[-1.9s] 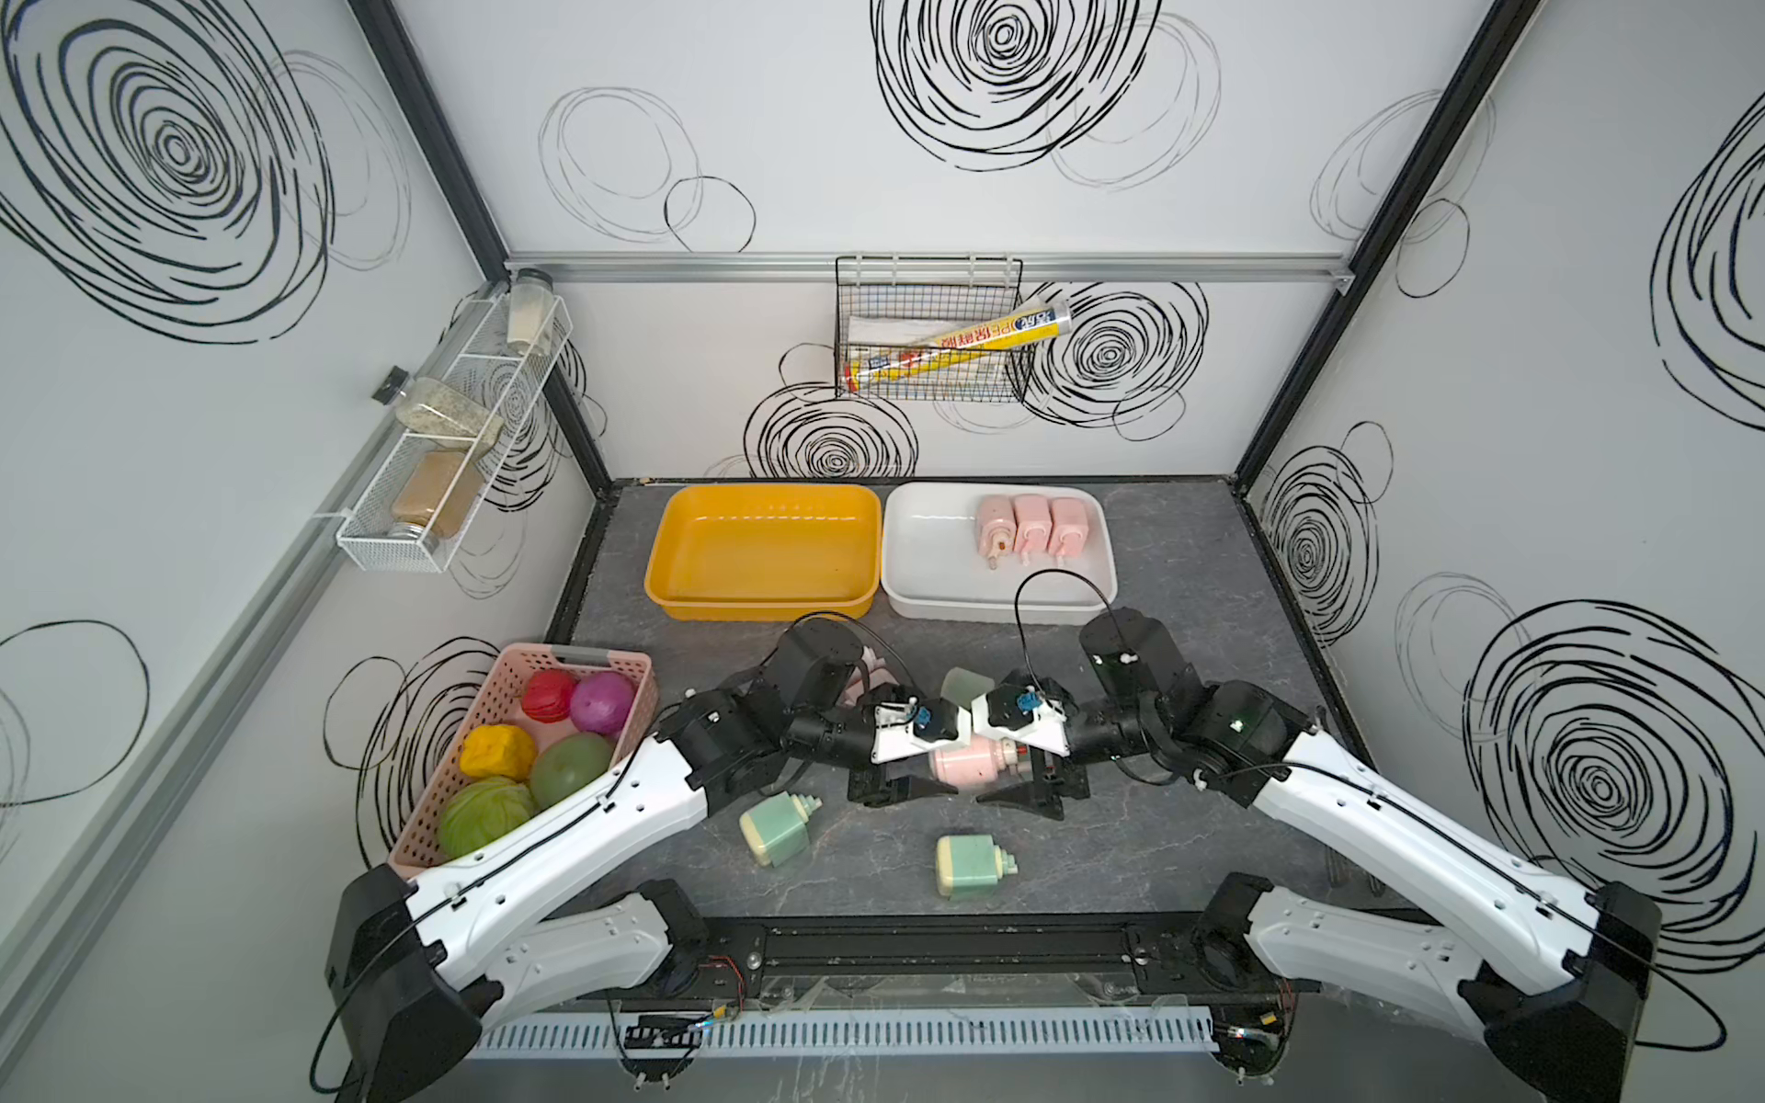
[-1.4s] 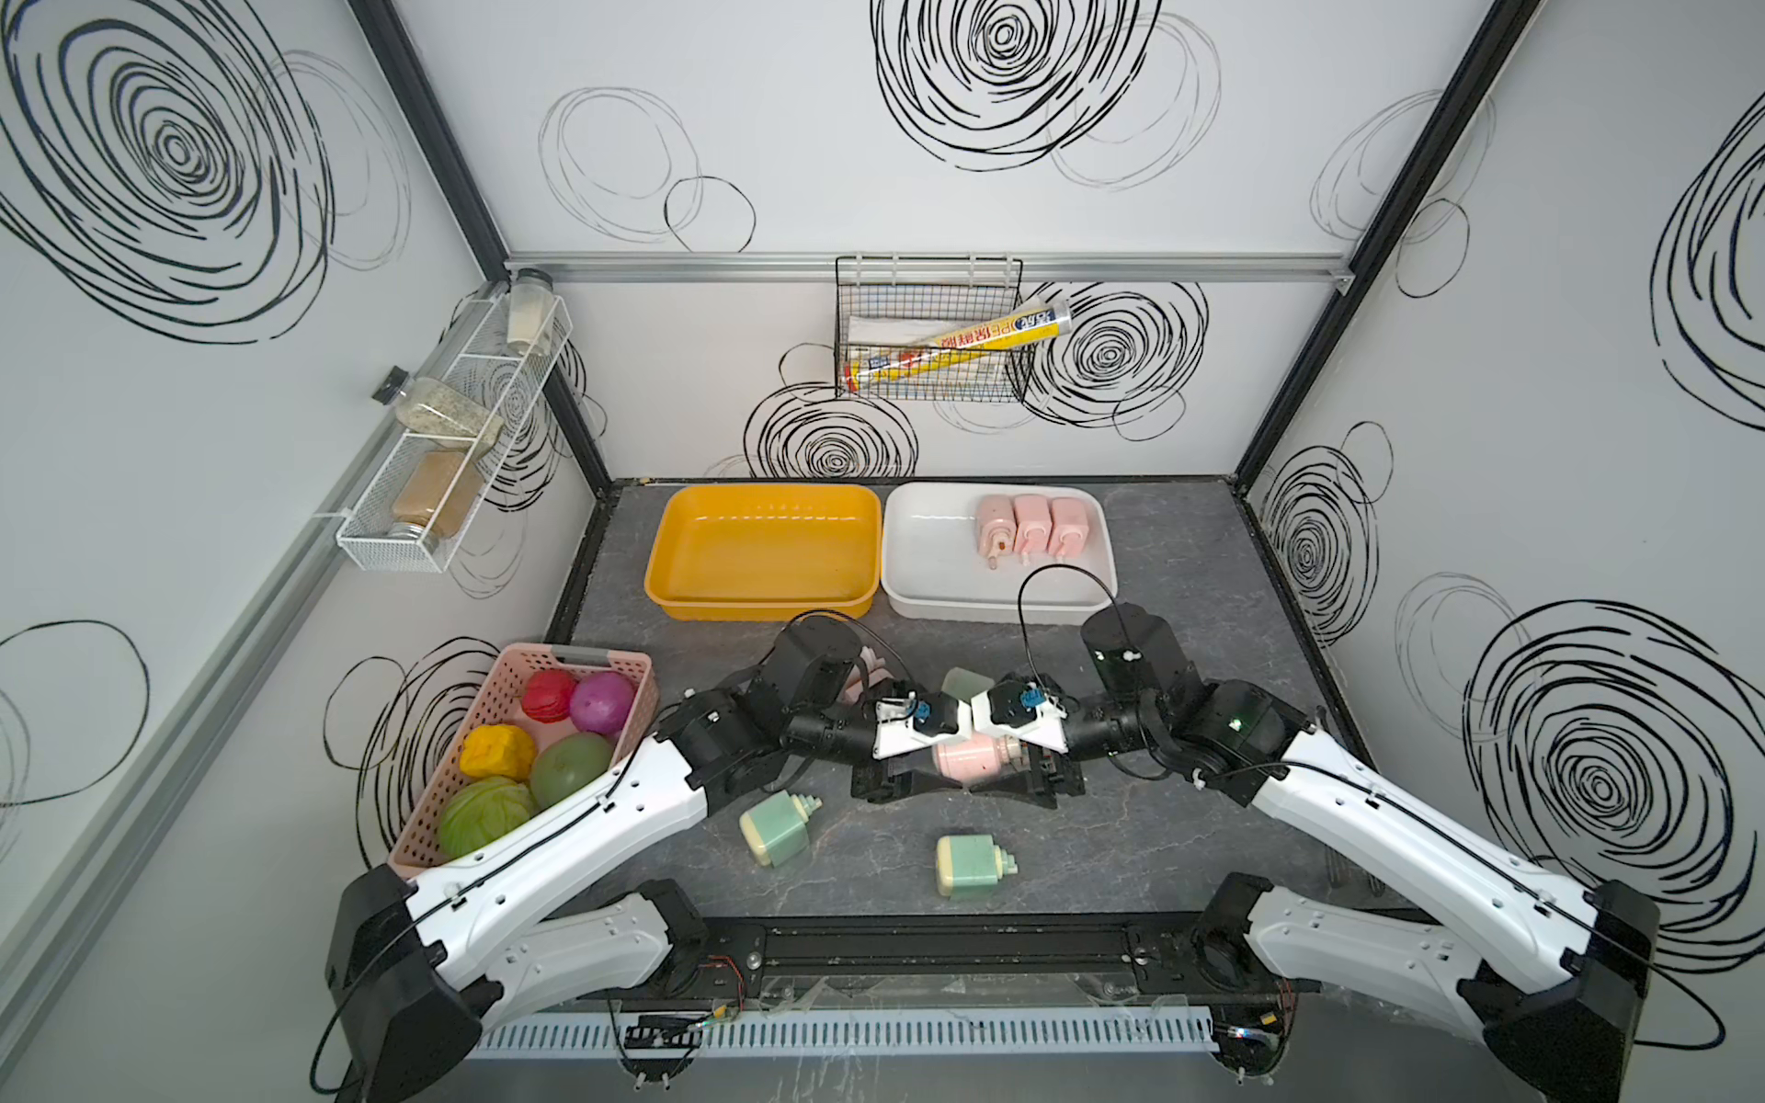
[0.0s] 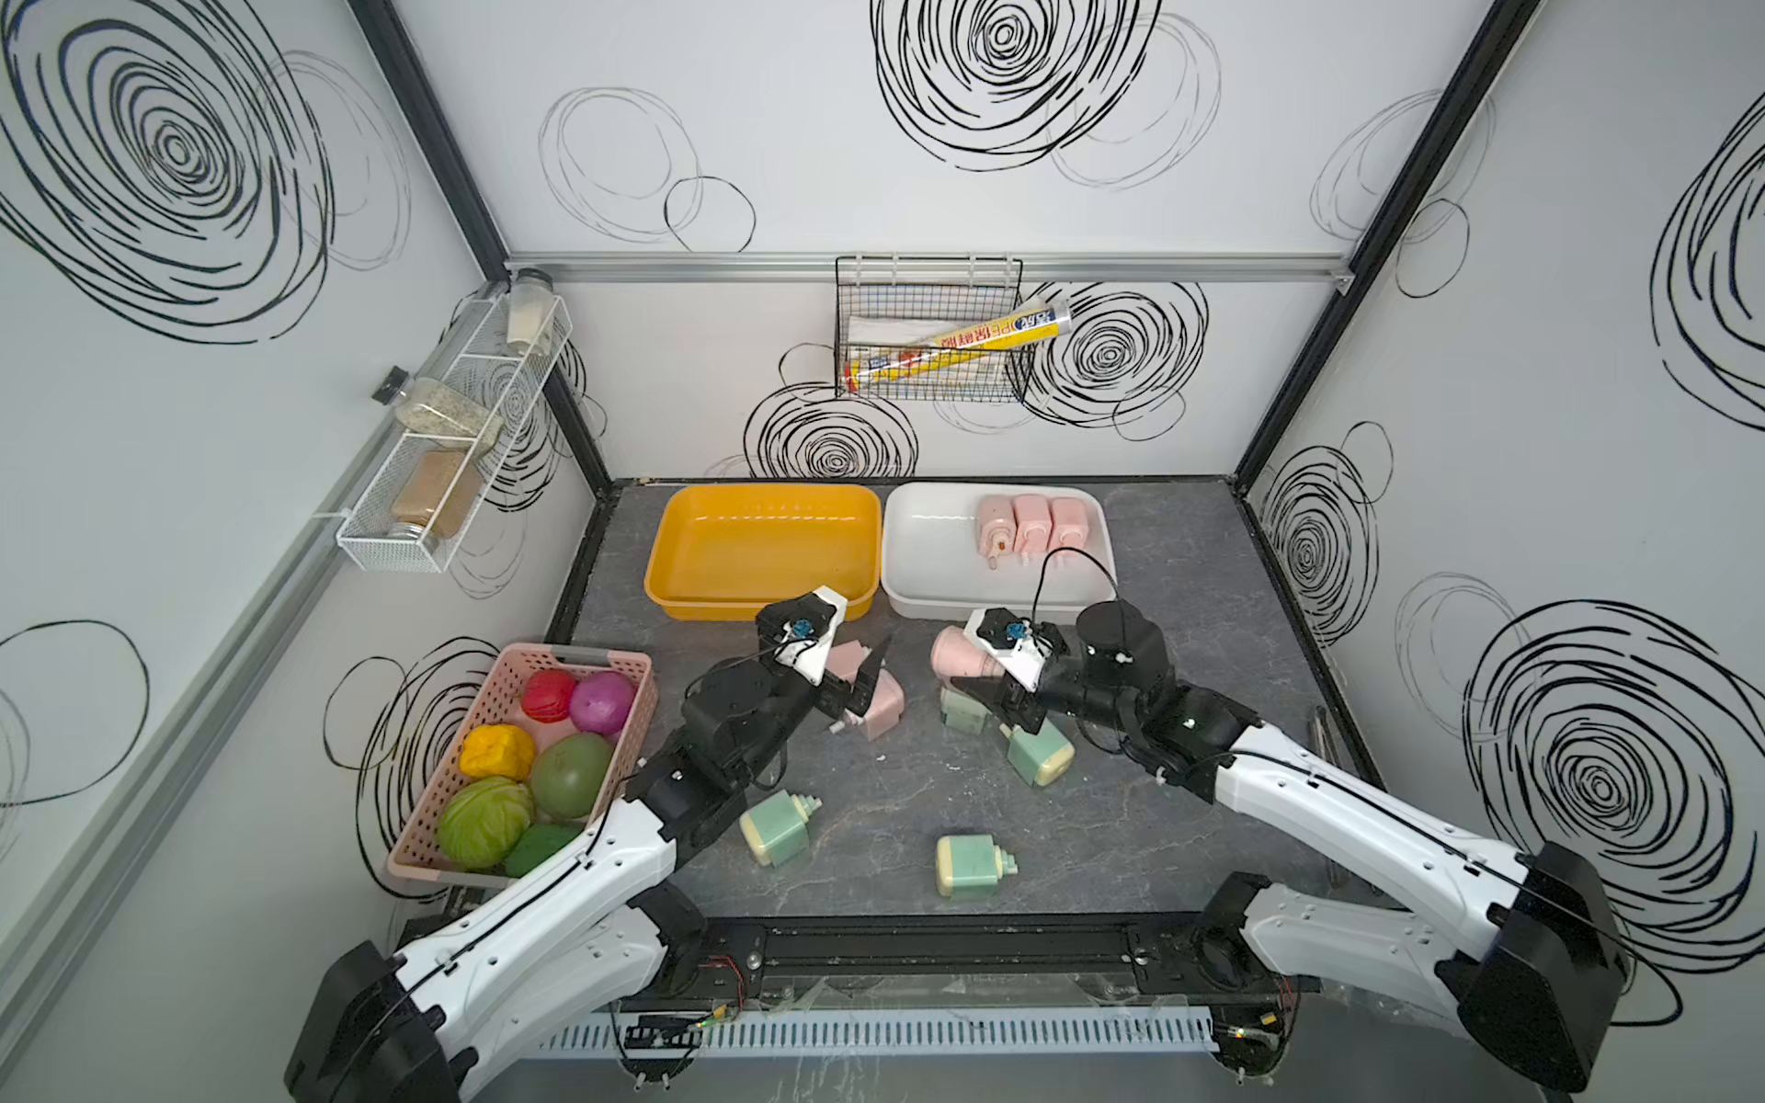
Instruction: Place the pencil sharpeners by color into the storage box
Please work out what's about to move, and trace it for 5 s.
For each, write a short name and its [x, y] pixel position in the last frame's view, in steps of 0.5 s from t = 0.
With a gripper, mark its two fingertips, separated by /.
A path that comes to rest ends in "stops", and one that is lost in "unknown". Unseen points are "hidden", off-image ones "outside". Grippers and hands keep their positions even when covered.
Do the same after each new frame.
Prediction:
pink pencil sharpener: [965, 656] [975, 579] [962, 536] [955, 513] [958, 521] stops
left gripper: [819, 601]/[888, 640] [744, 566]/[831, 578] [710, 569]/[799, 575] [686, 574]/[777, 574] [679, 582]/[770, 574] [677, 587]/[765, 575] [678, 590]/[764, 576] [678, 591]/[764, 577] [678, 595]/[764, 579] [678, 598]/[764, 582] [745, 620]/[833, 622]
right gripper: [949, 684]/[976, 634] [956, 597]/[997, 565] [944, 551]/[986, 533] [937, 526]/[980, 515] [936, 530]/[981, 521] [935, 533]/[982, 526] [934, 535]/[982, 529] [931, 534]/[982, 528] [923, 530]/[985, 523] stops

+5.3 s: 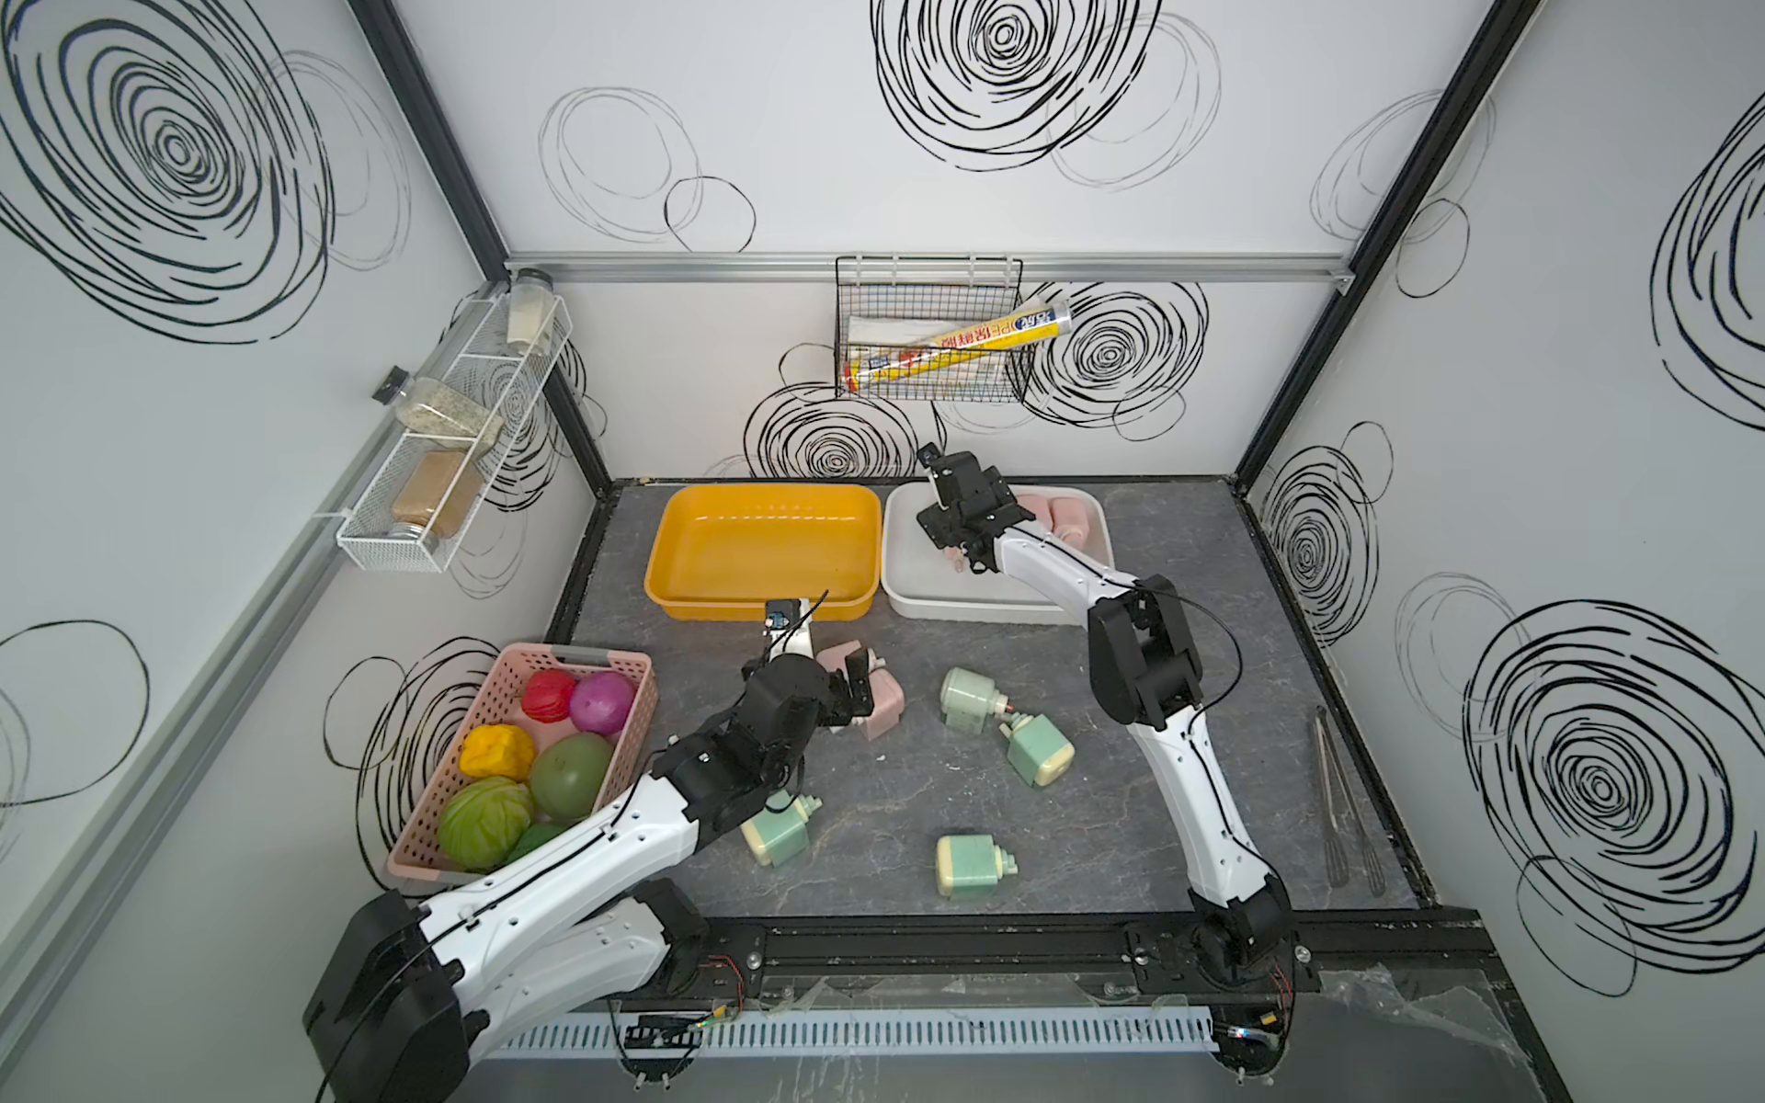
left gripper: [778, 640]/[866, 648] [791, 665]/[877, 678] [775, 654]/[855, 665] [772, 648]/[844, 659] [775, 648]/[844, 656] [798, 631]/[849, 656] [815, 636]/[848, 680] [829, 644]/[852, 688] [836, 645]/[855, 689] [839, 644]/[856, 686] [846, 628]/[865, 669]
right gripper: [921, 527]/[985, 557] [918, 521]/[979, 560] [913, 535]/[968, 574] [913, 529]/[965, 568] [907, 538]/[960, 576] [918, 526]/[984, 557] [960, 543]/[1018, 555] [991, 555]/[1048, 572] [1002, 551]/[1057, 572] [1002, 560]/[1057, 574] [979, 601]/[1032, 583]

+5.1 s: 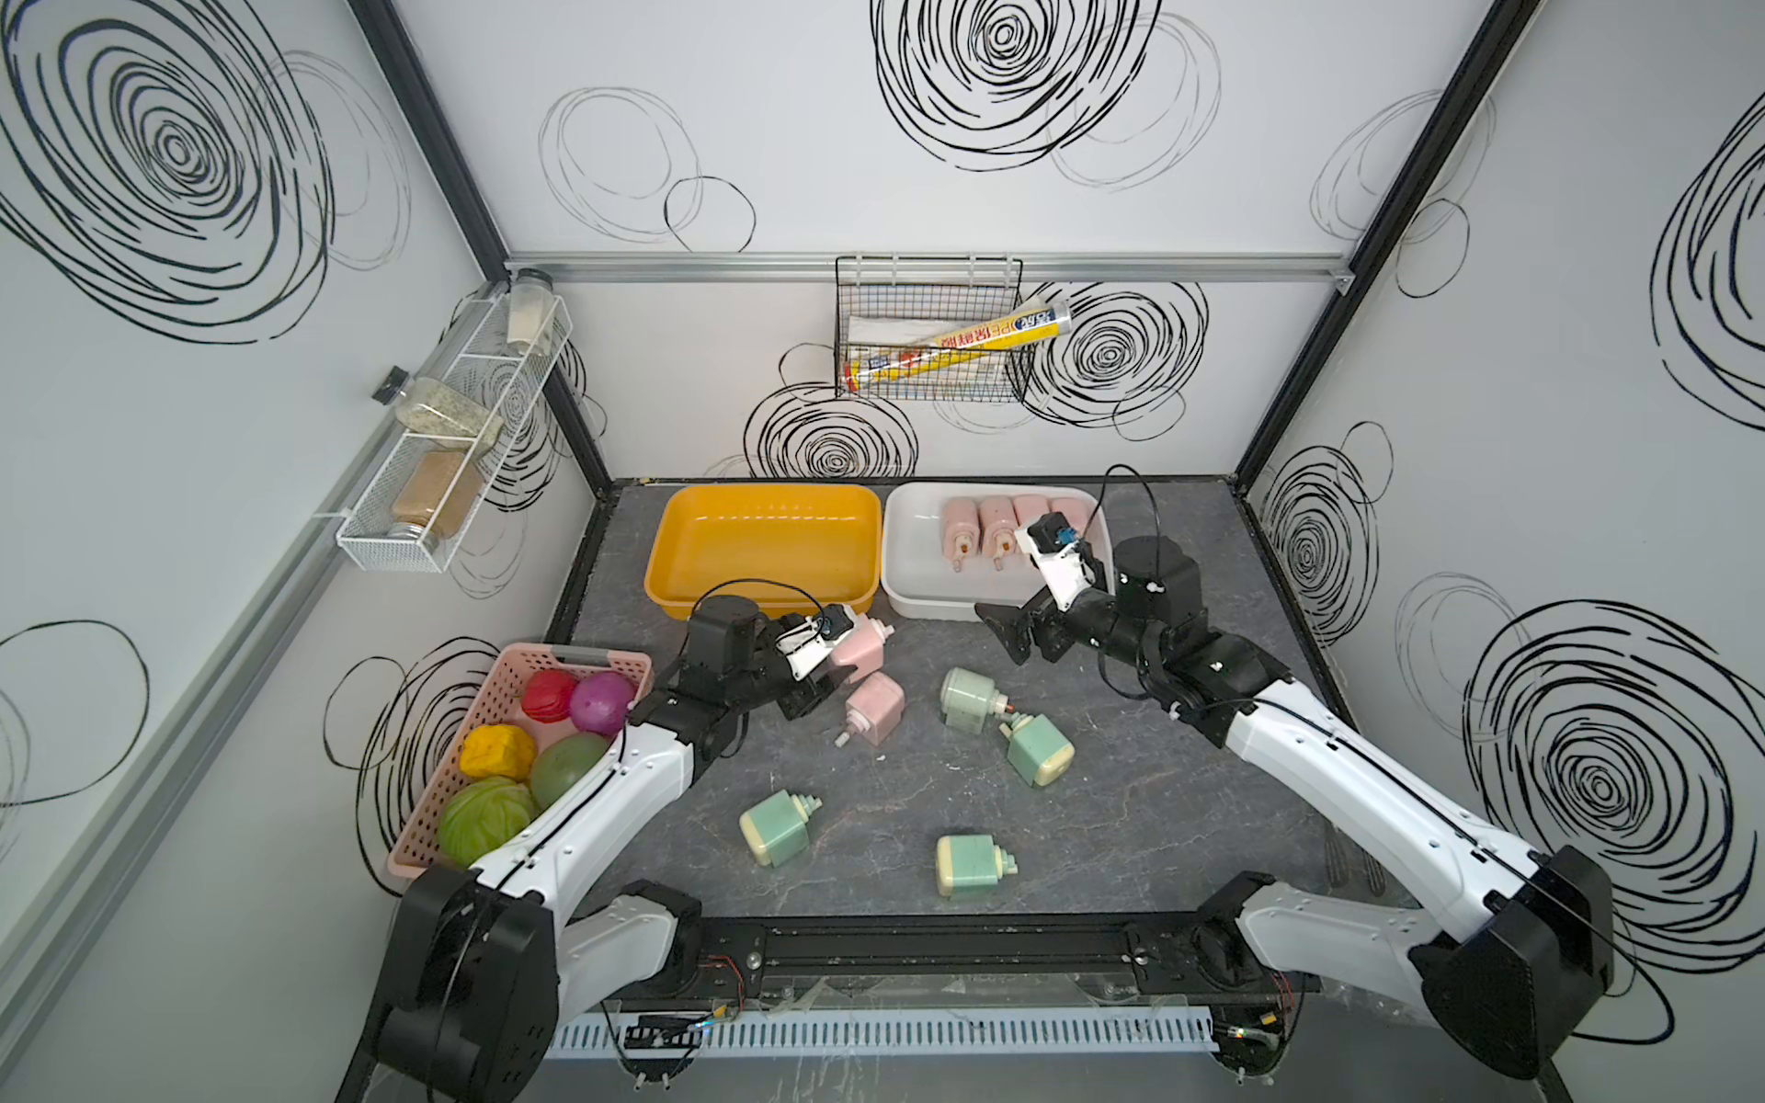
pink pencil sharpener: [860, 645] [928, 702] [954, 745] [951, 746] [949, 747] [948, 747] [948, 724] [956, 655] [967, 554] [955, 513] [927, 499]
left gripper: [847, 626]/[866, 667] [914, 674]/[919, 732] [938, 717]/[940, 778] [938, 718]/[939, 779] [938, 720]/[938, 780] [937, 719]/[937, 781] [905, 688]/[924, 759] [822, 624]/[886, 682] [732, 592]/[818, 600] stops
right gripper: [976, 607]/[1029, 585] [990, 713]/[1015, 645] [1004, 778]/[1012, 699] [981, 783]/[989, 706] [958, 788]/[967, 714] [948, 780]/[954, 717] [946, 753]/[956, 697] [947, 682]/[971, 632] [953, 575]/[992, 542] [941, 529]/[979, 513] [903, 509]/[942, 501]

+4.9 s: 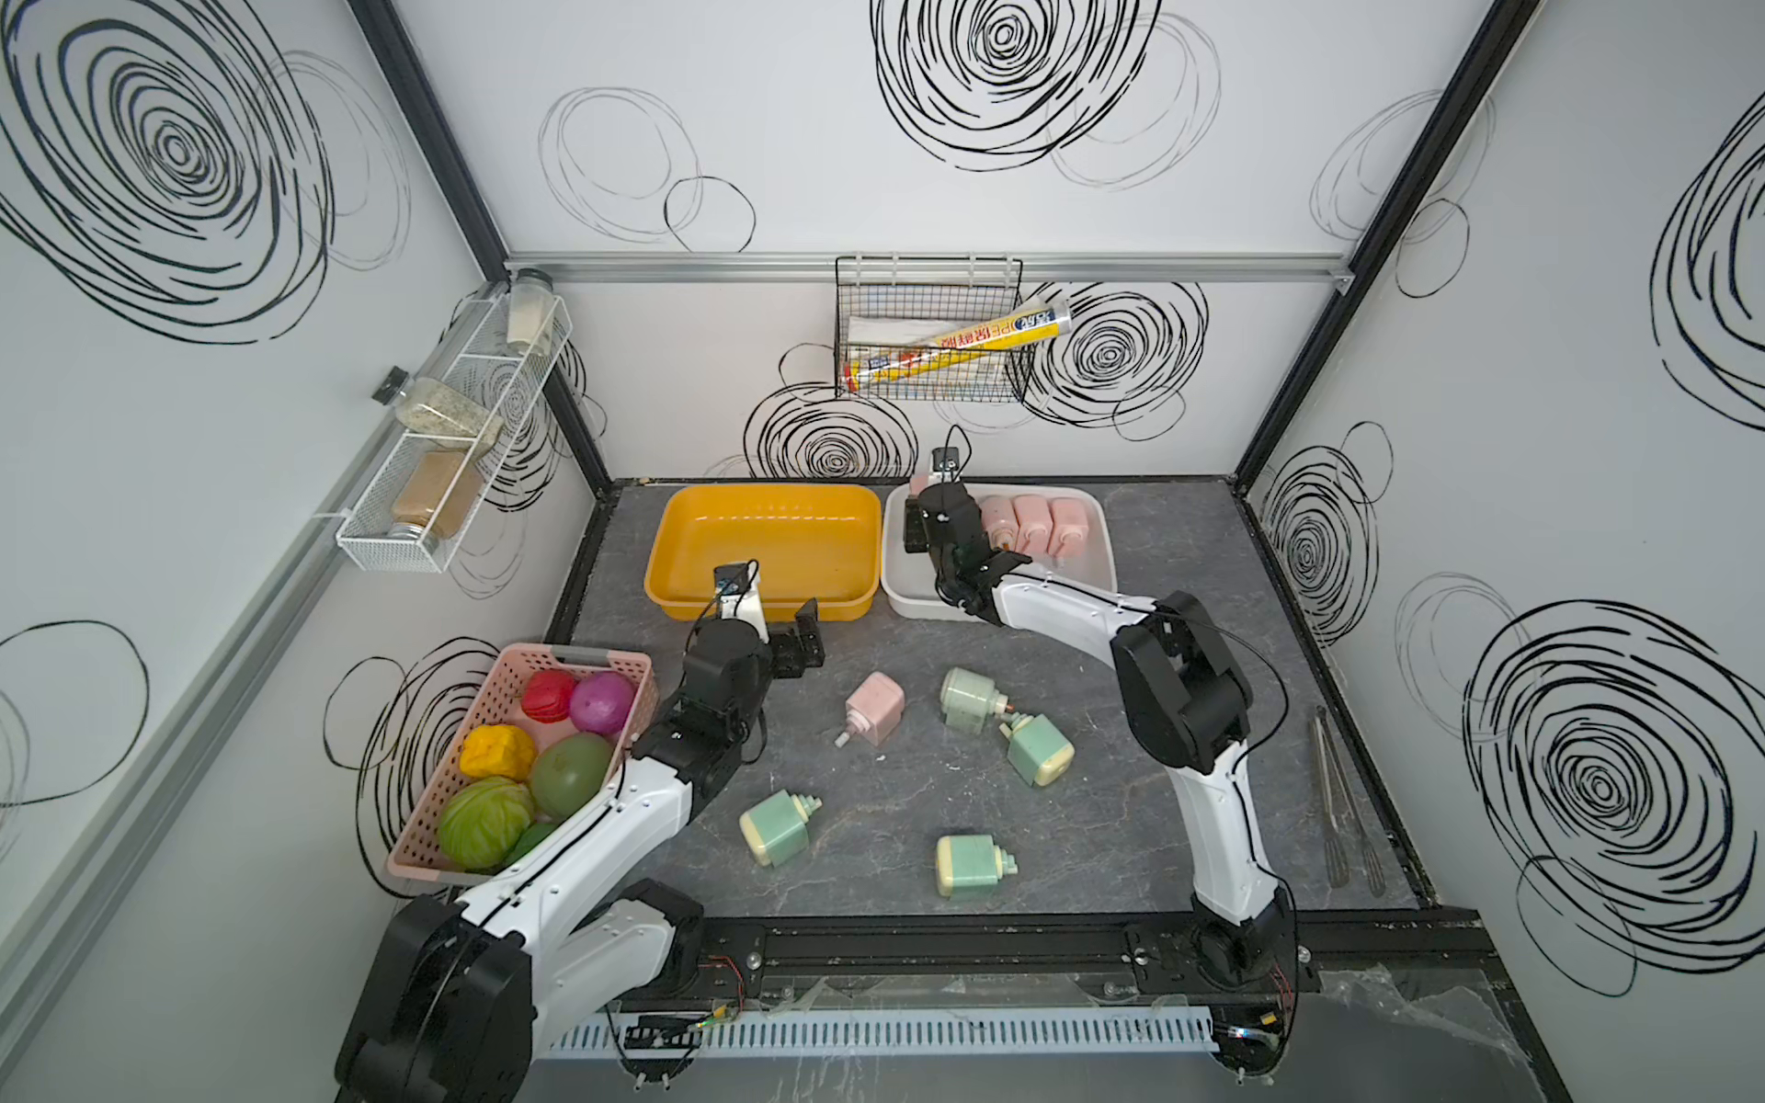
left gripper: [725, 596]/[813, 601] [728, 598]/[813, 604] [728, 598]/[813, 604] [725, 596]/[811, 601] [728, 598]/[813, 607] [748, 605]/[826, 617] [766, 613]/[836, 630] [779, 629]/[839, 650] [792, 646]/[842, 669] [799, 666]/[842, 694] [785, 676]/[827, 711]
right gripper: [907, 507]/[946, 499] [874, 518]/[918, 516] [891, 527]/[938, 521] [893, 529]/[940, 524] [891, 532]/[957, 518] [915, 564]/[971, 563] [933, 599]/[975, 602] [922, 642]/[940, 621] [911, 685]/[906, 640] [899, 705]/[880, 644] [892, 695]/[876, 639]

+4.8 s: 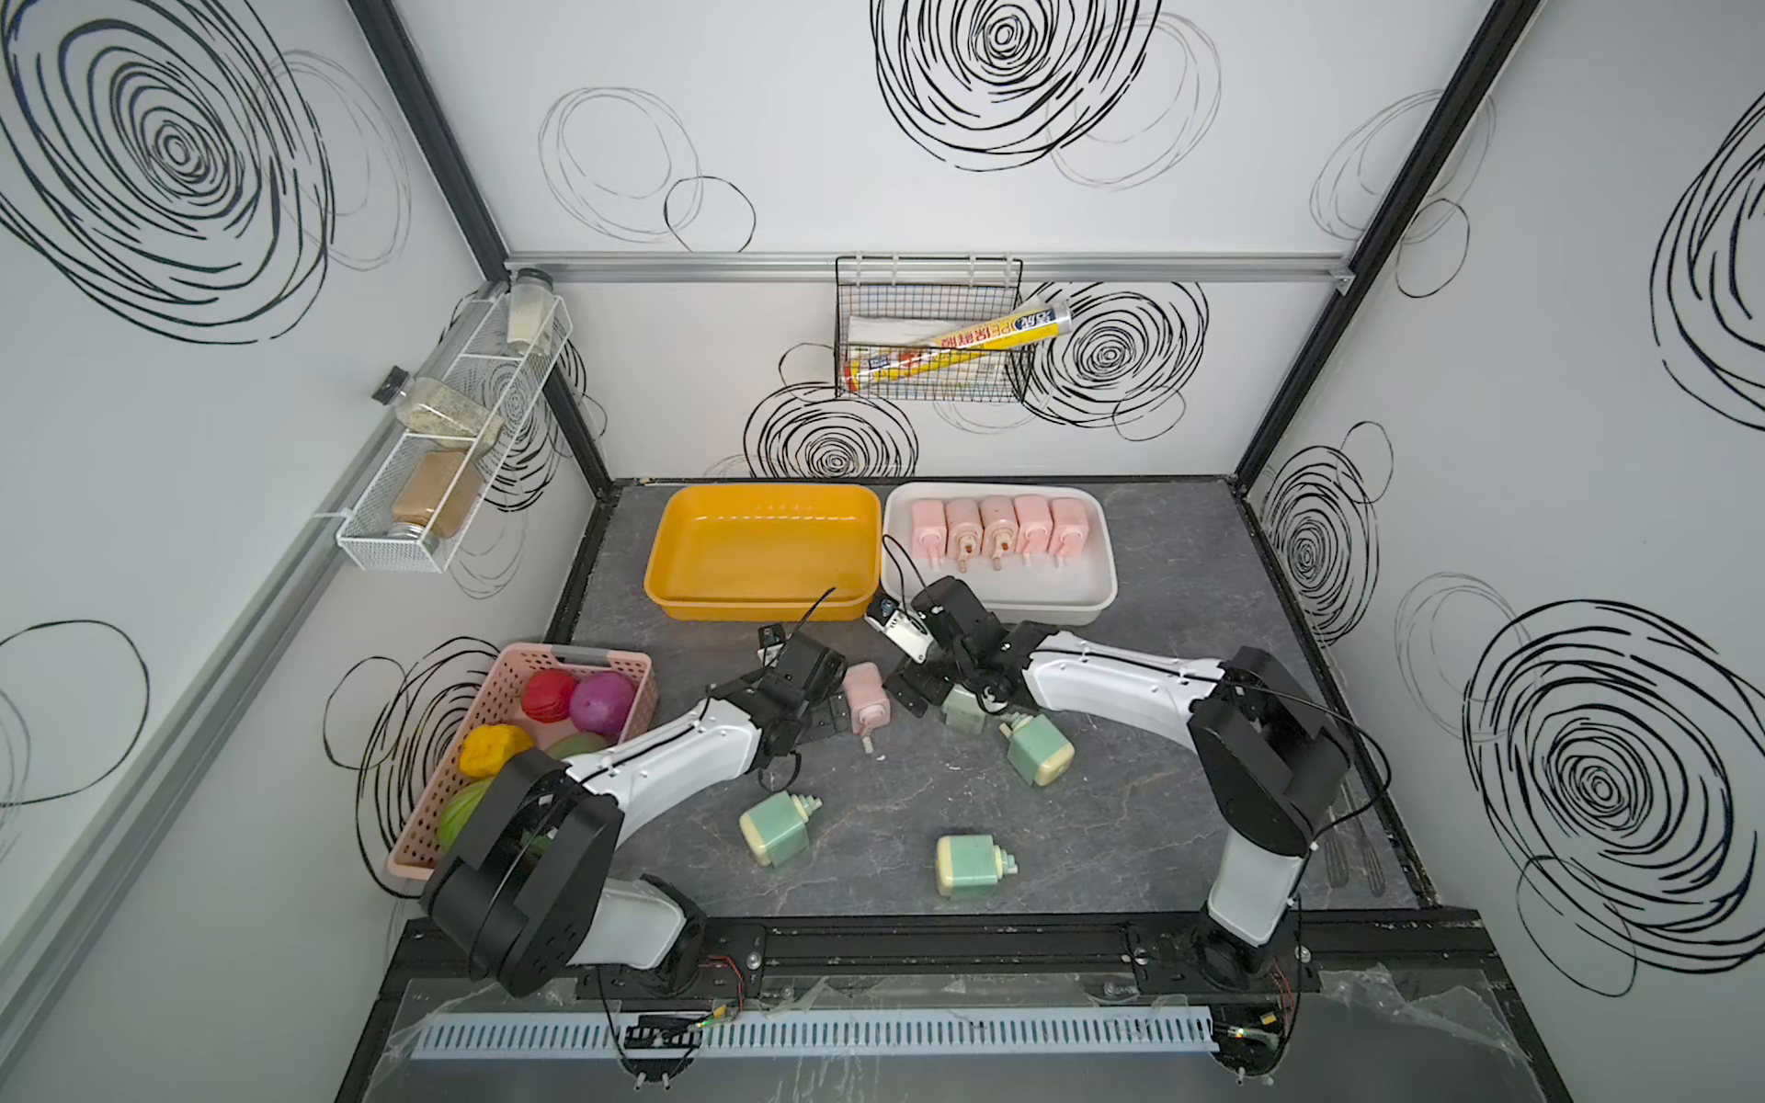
pink pencil sharpener: [866, 700] [860, 698] [860, 698] [859, 698] [858, 698] [866, 679] [896, 633] [932, 588] [958, 564] stops
left gripper: [797, 681]/[838, 714] [767, 667]/[811, 706] [755, 667]/[799, 706] [750, 667]/[794, 706] [750, 667]/[794, 706] [758, 669]/[803, 708] [785, 665]/[829, 702] [816, 651]/[859, 687] [842, 627]/[880, 663] [858, 611]/[894, 646] [863, 608]/[899, 641]
right gripper: [891, 695]/[872, 634] [893, 695]/[882, 645] [868, 722]/[859, 663] [851, 727]/[863, 675] [845, 719]/[873, 680] [854, 694]/[882, 660] [889, 650]/[911, 609] [930, 609]/[944, 561] [957, 584]/[965, 538] stops

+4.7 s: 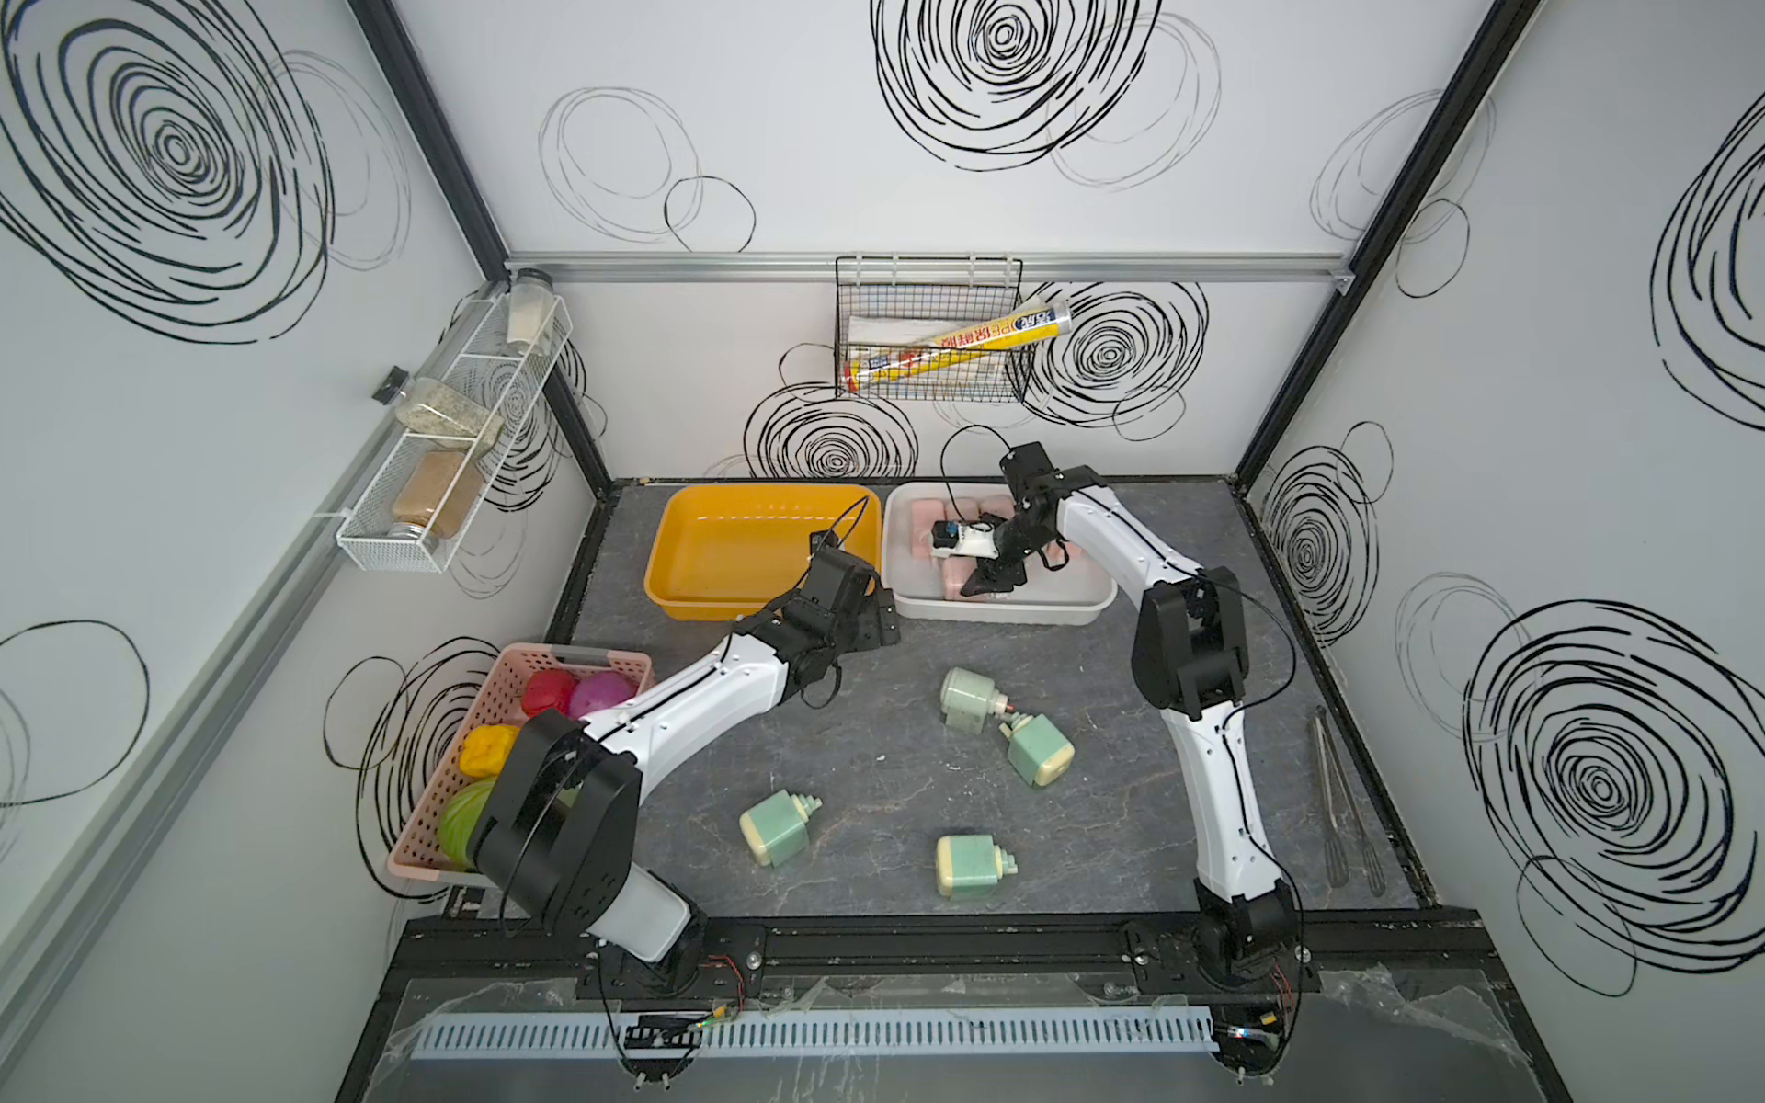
pink pencil sharpener: [962, 571] [962, 571] [964, 573] [968, 576] [968, 576] [970, 576] [973, 576] [1000, 581] stops
left gripper: [863, 607]/[899, 640] [863, 609]/[899, 642] [861, 598]/[894, 630] [872, 551]/[900, 580] [903, 531]/[924, 561] [924, 538]/[944, 566] [929, 543]/[948, 570] [951, 548]/[970, 573] [959, 549]/[979, 574] [954, 556]/[974, 583] [905, 577]/[931, 607]
right gripper: [962, 593]/[965, 549] [960, 593]/[965, 549] [963, 595]/[969, 536] [982, 576]/[986, 514] [1025, 564]/[1022, 517] [1053, 562]/[1053, 525] [1054, 574]/[1054, 541] [1075, 581]/[1077, 548] [1086, 581]/[1089, 548] [1076, 579]/[1077, 543] [1001, 658]/[986, 618]

